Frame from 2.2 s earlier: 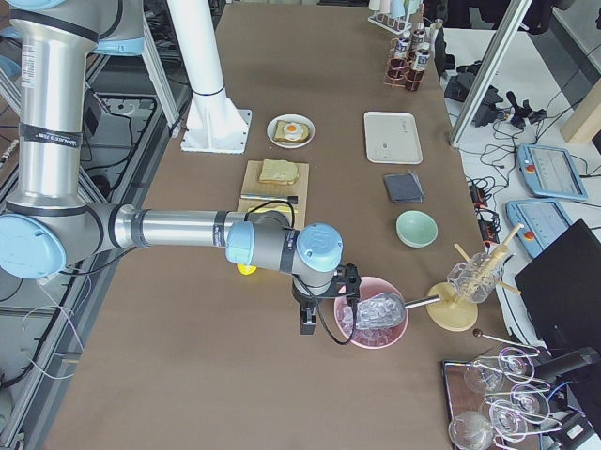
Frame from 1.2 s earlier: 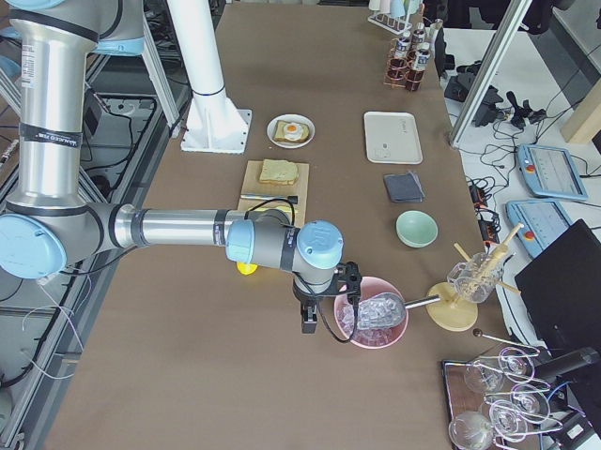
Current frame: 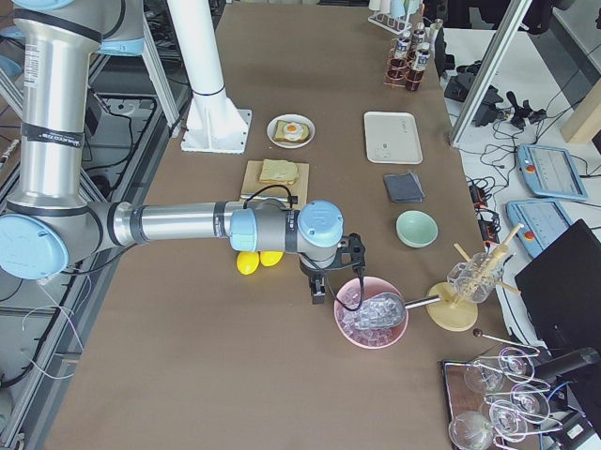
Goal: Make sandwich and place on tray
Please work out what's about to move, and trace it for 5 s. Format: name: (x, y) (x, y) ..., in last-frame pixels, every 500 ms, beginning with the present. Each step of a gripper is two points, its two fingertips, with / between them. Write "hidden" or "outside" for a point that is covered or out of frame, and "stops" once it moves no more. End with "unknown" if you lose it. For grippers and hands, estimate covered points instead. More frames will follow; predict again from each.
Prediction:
plain bread slice: (279, 172) (279, 172) hidden hidden hidden hidden (279, 172) (279, 172) (280, 170) (281, 167) (286, 146)
left gripper: (318, 304)/(318, 297) (320, 265)/(320, 260) (309, 237)/(310, 232) (296, 211)/(297, 206) (287, 198)/(288, 193) (280, 190)/(281, 186) (273, 183)/(274, 178) (275, 186)/(275, 182) (276, 186)/(277, 182) (278, 181)/(279, 178) (283, 159)/(284, 156)

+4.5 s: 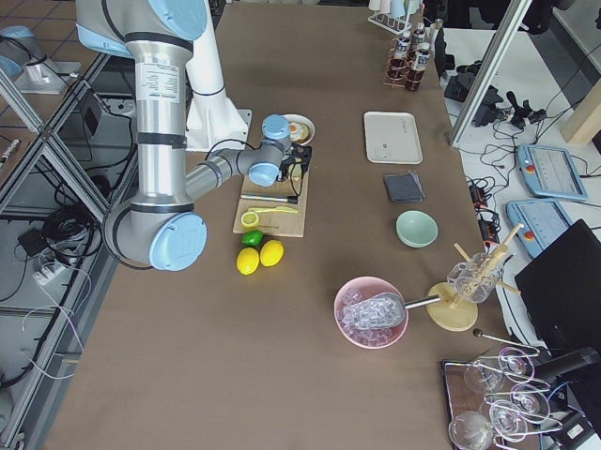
plain bread slice: (281, 168) (286, 146) (289, 129) (290, 127) (290, 127) hidden hidden hidden (289, 126) stops
left gripper: (278, 182)/(279, 179) (283, 160)/(284, 157) (287, 142)/(288, 139) (288, 141)/(289, 138) (291, 142)/(292, 138) (295, 146)/(296, 142) (299, 149)/(299, 145) (307, 163)/(307, 159) (317, 194)/(317, 189) (320, 214)/(320, 209) (320, 226)/(320, 221)
right gripper: outside outside outside outside outside outside outside outside (321, 53)/(321, 50) (310, 82)/(310, 78) (300, 102)/(300, 99)

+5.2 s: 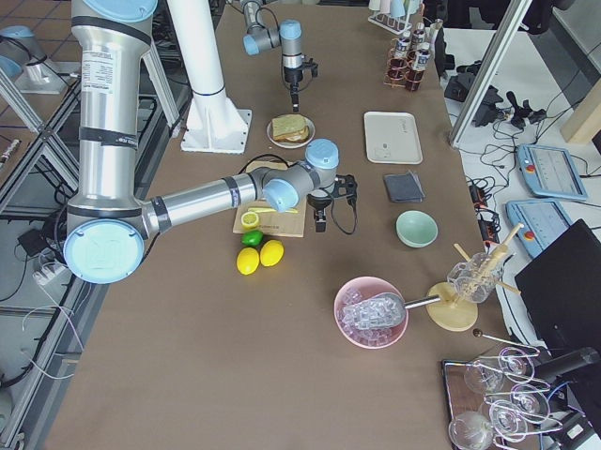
plain bread slice: (289, 126) (289, 126) (289, 126) (289, 126) (295, 124) (301, 122) (314, 122) (343, 123) (371, 125) (390, 127) (390, 128)
white plate with egg on toast: (290, 131) (290, 131) (290, 131) (290, 131) (297, 129) (303, 128) (316, 127) (345, 128) (373, 129) (392, 131) (392, 132)
right gripper: (296, 112)/(296, 108) (294, 113)/(294, 110) (291, 115)/(291, 112) (289, 116)/(289, 113) (295, 114)/(295, 111) (300, 112)/(300, 109) (313, 111)/(313, 108) (341, 113)/(341, 110) (369, 114)/(369, 111) (387, 111)/(387, 108) (386, 97)/(386, 94)

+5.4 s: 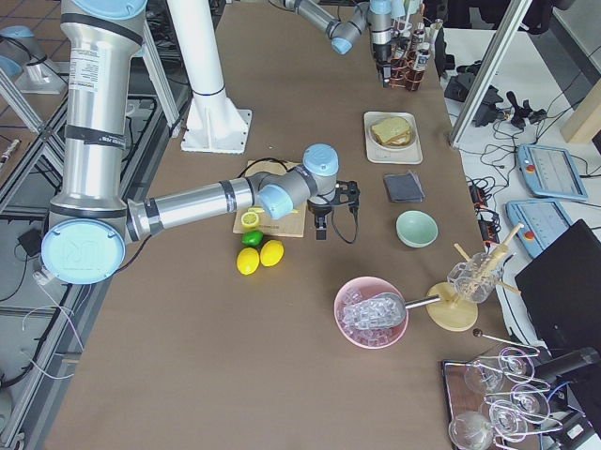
left gripper: (321, 240)/(321, 234) (326, 270)/(326, 264) (332, 301)/(331, 294) (335, 322)/(334, 316) (333, 325)/(333, 319) (332, 327)/(332, 320) (331, 326)/(331, 319) stops

